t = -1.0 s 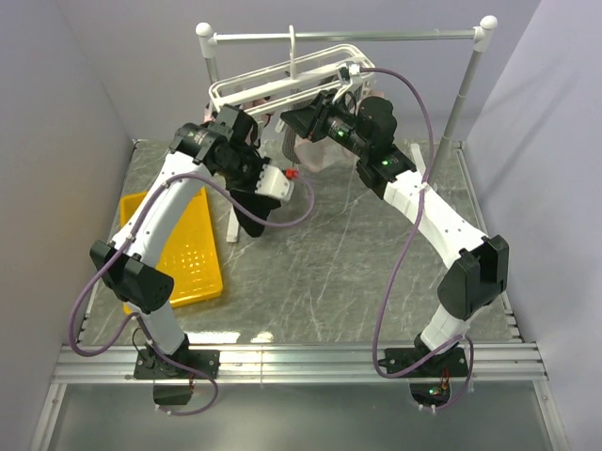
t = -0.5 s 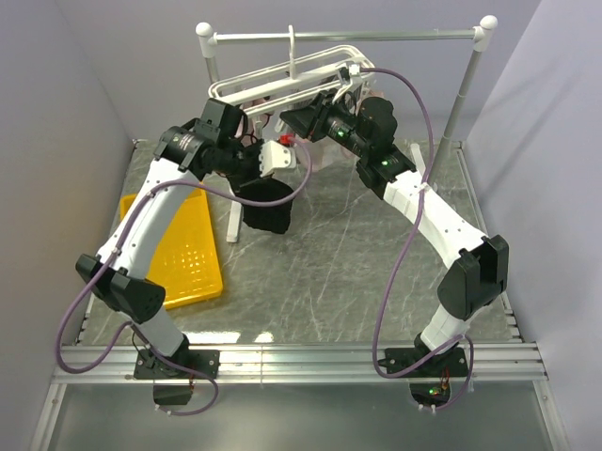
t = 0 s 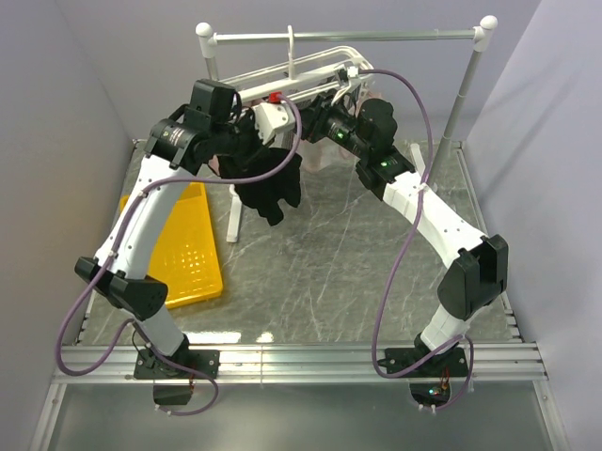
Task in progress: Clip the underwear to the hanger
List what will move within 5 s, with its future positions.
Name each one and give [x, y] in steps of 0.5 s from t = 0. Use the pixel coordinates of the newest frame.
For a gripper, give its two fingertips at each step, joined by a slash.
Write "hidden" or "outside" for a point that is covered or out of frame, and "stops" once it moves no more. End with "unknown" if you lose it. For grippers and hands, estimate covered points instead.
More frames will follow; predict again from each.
black underwear: [264, 180] [261, 173] [261, 167] [260, 165] [258, 163] [257, 163] [257, 162] [254, 162] [255, 163] [263, 162] [268, 162]
robot's left gripper: [269, 153]/[269, 153] [267, 145]/[267, 145] [271, 140]/[271, 140] [272, 138]/[272, 138] [272, 136]/[272, 136] [271, 135]/[271, 135] [272, 133]/[272, 133] [271, 130]/[271, 130] [271, 130]/[271, 130] [272, 127]/[272, 127] [269, 128]/[277, 140]
robot's right gripper: [280, 116]/[284, 114] [279, 117]/[283, 115] [279, 117]/[283, 115] [279, 119]/[283, 116] [278, 119]/[282, 116] [277, 120]/[281, 117] [278, 121]/[281, 117] [277, 121]/[281, 117] [276, 123]/[281, 117] [269, 141]/[282, 127] [278, 158]/[295, 139]

